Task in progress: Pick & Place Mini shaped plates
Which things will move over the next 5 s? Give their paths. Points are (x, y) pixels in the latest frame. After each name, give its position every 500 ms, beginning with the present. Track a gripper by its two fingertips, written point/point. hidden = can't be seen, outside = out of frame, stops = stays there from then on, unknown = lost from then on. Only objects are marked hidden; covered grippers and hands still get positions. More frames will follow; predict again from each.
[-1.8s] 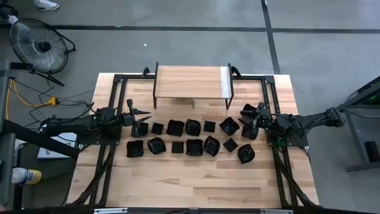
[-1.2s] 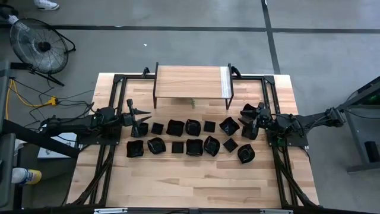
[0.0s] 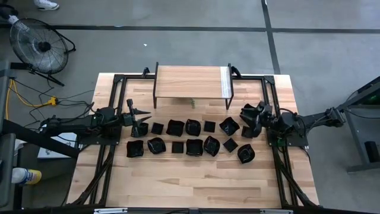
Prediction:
robot's right gripper: (240, 115)/(241, 109) (247, 101)/(250, 97) (250, 99)/(255, 92) (259, 99)/(265, 93) (258, 97)/(262, 91) (253, 98)/(257, 94) (255, 107)/(260, 103) (250, 106)/(255, 102) (250, 106)/(256, 103) (252, 108)/(257, 104) (246, 116)/(250, 110)

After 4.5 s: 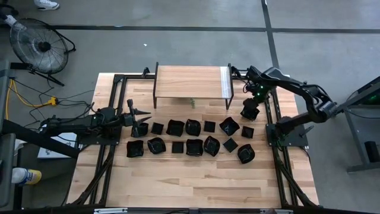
black square mini plate: (249, 112) (249, 112) (249, 112) (249, 112) (249, 112) (249, 112) (249, 112) (250, 113) (253, 114) (256, 113) (253, 102)
robot's right gripper: (253, 108)/(258, 104) (246, 116)/(250, 110) (244, 118)/(249, 113) (245, 120)/(249, 115) (241, 119)/(245, 114) (244, 121)/(248, 115) (243, 120)/(247, 115) (245, 119)/(247, 117) (248, 118)/(248, 118) (252, 117)/(252, 117) (249, 103)/(249, 103)

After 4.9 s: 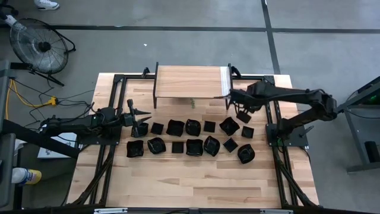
black square mini plate: (254, 105) (252, 88) (240, 85) (228, 83) (221, 81) stops
robot's right gripper: (250, 106)/(250, 106) (240, 89)/(240, 89) (226, 87)/(226, 87) (220, 81)/(220, 81) (220, 83)/(220, 83) (221, 85)/(221, 85) (220, 86)/(220, 86) (220, 86)/(220, 86) (221, 88)/(221, 88) (221, 88)/(221, 88) (222, 89)/(221, 85)

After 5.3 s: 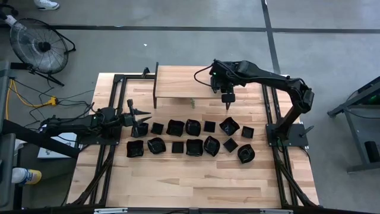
robot's right gripper: (222, 88)/(222, 83) (228, 91)/(229, 86) (237, 109)/(238, 105) (241, 122)/(242, 118) (234, 134)/(234, 129) (226, 136)/(227, 132) (222, 135)/(224, 132) (222, 131)/(225, 128) stops

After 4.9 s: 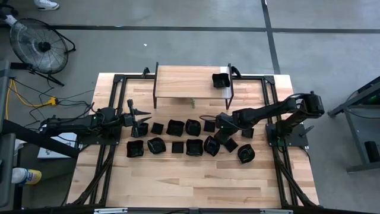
black square mini plate: (229, 126) (229, 126) (229, 126) (229, 125) (226, 122) (225, 114) (225, 102) (225, 90) (224, 81) stops
robot's right gripper: (220, 134)/(224, 130) (223, 133)/(226, 130) (224, 132)/(225, 131) (224, 133)/(224, 133) (223, 130)/(223, 130) (218, 126)/(218, 126) (215, 117)/(215, 117) (221, 93)/(221, 93) (224, 81)/(224, 81) (222, 83)/(222, 83) (222, 85)/(222, 85)

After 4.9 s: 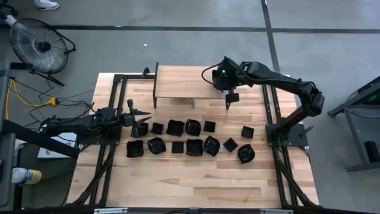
robot's right gripper: (222, 84)/(222, 84) (222, 84)/(222, 84) (223, 85)/(223, 85) (223, 86)/(223, 86) (223, 86)/(223, 86) (223, 86)/(223, 86) (222, 86)/(222, 86) (222, 87)/(222, 85) (222, 86)/(222, 83) (221, 89)/(220, 86) (216, 101)/(216, 98)

